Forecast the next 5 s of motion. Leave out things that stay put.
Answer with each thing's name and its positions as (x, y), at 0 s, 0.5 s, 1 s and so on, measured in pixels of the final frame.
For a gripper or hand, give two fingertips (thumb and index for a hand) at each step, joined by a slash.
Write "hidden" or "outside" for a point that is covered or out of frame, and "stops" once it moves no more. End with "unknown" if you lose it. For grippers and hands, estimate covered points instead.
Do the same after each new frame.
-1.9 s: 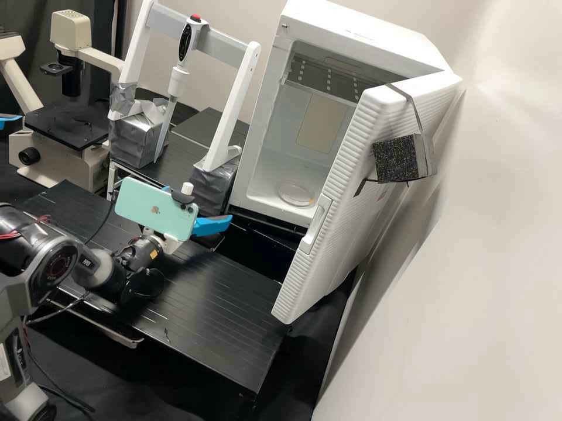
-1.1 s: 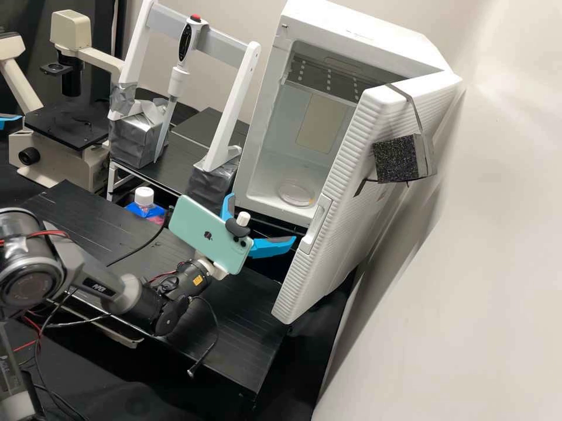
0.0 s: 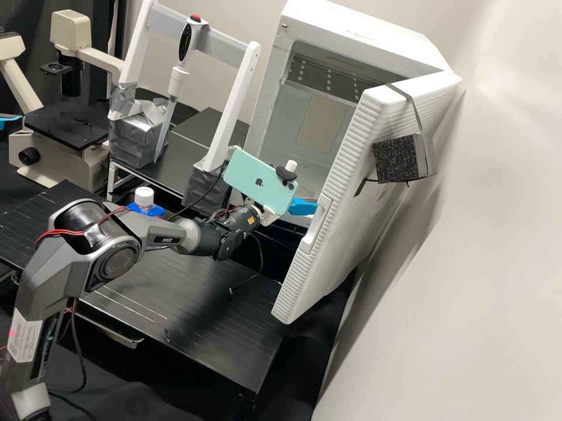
clear petri dish: (296, 193) (296, 193) (296, 193) (296, 193) (296, 193) (296, 193) (297, 194) (298, 196) (288, 209) (249, 213) (157, 177)
human hand: outside outside (0, 365)/(16, 374) (0, 369)/(14, 378) (0, 375)/(10, 384) (0, 382)/(6, 391) outside outside outside outside outside
robot's right gripper: (327, 204)/(273, 167) (319, 213)/(268, 176) (319, 208)/(267, 174) (312, 200)/(281, 181) (310, 201)/(280, 182) (308, 200)/(278, 181) (310, 202)/(280, 183) (321, 206)/(291, 183) (313, 221)/(281, 195) (274, 223)/(238, 200) (182, 181)/(137, 168)

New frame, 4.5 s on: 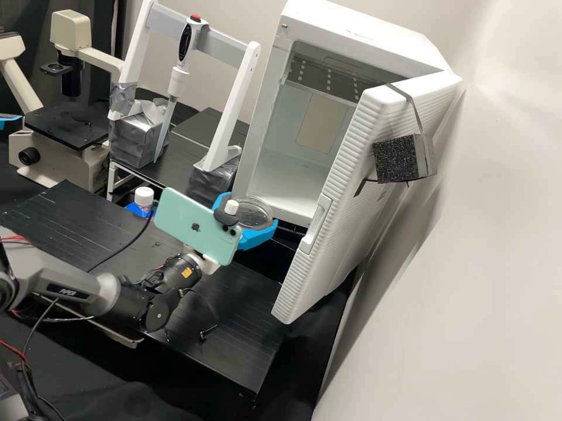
clear petri dish: (249, 213) (157, 177) (101, 138) (77, 116) (62, 105) hidden hidden hidden hidden hidden hidden
robot's right gripper: (274, 223)/(238, 200) (182, 181)/(137, 168) (129, 136)/(79, 130) (104, 113)/(55, 112) (89, 101)/(42, 102) (85, 106)/(40, 103) (84, 108)/(40, 100) (85, 113)/(43, 107) (92, 112)/(52, 105) (95, 111)/(56, 105) (100, 113)/(54, 107)

